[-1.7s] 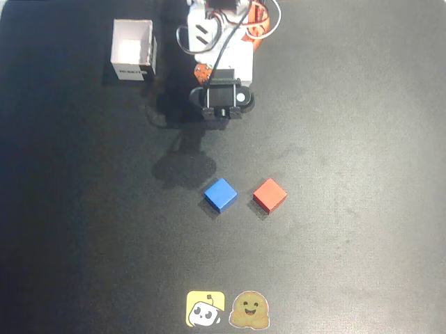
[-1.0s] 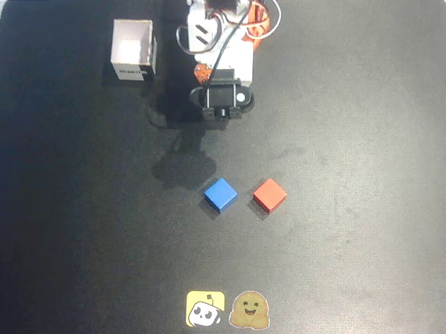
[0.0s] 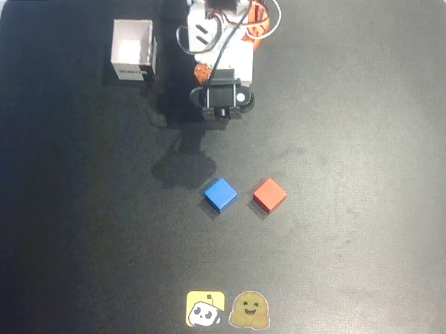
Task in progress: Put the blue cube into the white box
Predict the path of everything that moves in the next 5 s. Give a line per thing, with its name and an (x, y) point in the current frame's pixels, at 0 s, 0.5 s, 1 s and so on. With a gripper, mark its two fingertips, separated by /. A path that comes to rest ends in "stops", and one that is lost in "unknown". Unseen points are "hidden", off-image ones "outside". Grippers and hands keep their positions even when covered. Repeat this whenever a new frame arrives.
gripper: (227, 114)/(227, 114) (227, 114)/(227, 114) (226, 120)/(226, 120) (210, 154)/(210, 154) (214, 185)/(212, 185) (222, 192)/(220, 193) (224, 189)/(211, 198) (229, 189)/(209, 206) (232, 186)/(209, 208) (232, 184)/(207, 209) (229, 185)/(208, 204)

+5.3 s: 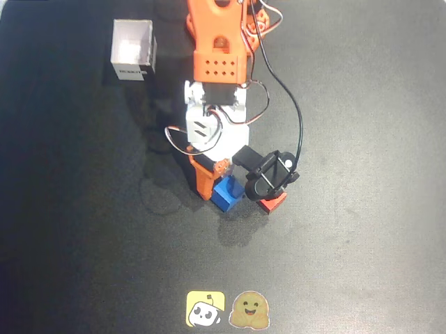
blue cube: (227, 193) (227, 193) (227, 193) (226, 189) (223, 184) (220, 179) (204, 167) (185, 150) (165, 127) (142, 108) (120, 87)
gripper: (224, 185)/(211, 195) (224, 185)/(211, 195) (224, 185)/(211, 195) (224, 180)/(211, 190) (222, 175)/(209, 186) (220, 170)/(205, 180) (207, 162)/(191, 171) (188, 142)/(168, 147) (173, 121)/(152, 121) (153, 104)/(131, 101) (132, 82)/(111, 75)

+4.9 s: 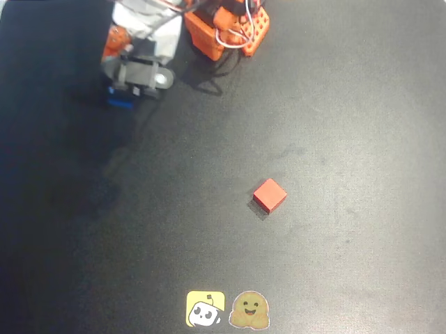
blue cube: (123, 93) (115, 65) (119, 48) (120, 38) (121, 30) (121, 28) (121, 26) (121, 23) (121, 26) (122, 30) (125, 33)
gripper: (136, 87)/(114, 81) (129, 61)/(109, 51) (135, 45)/(117, 33) (132, 36)/(116, 22) (136, 29)/(122, 14) (136, 26)/(123, 10) (136, 27)/(123, 12) (135, 26)/(123, 10) (134, 28)/(124, 11) (135, 38)/(126, 22) (141, 41)/(132, 25)

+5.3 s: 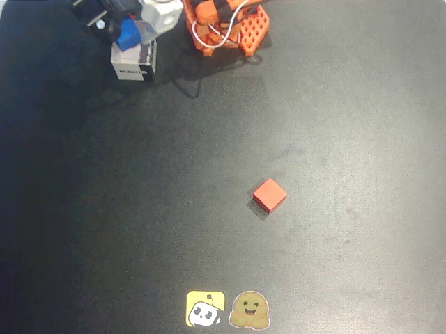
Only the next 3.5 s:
blue cube: (127, 35) (125, 34) (133, 51) stops
gripper: (142, 41)/(133, 25) (140, 40)/(131, 23) (138, 41)/(128, 23) (115, 44)/(115, 44) (166, 95)/(166, 95) (224, 100)/(224, 100) (223, 113)/(223, 113) (219, 115)/(219, 115)

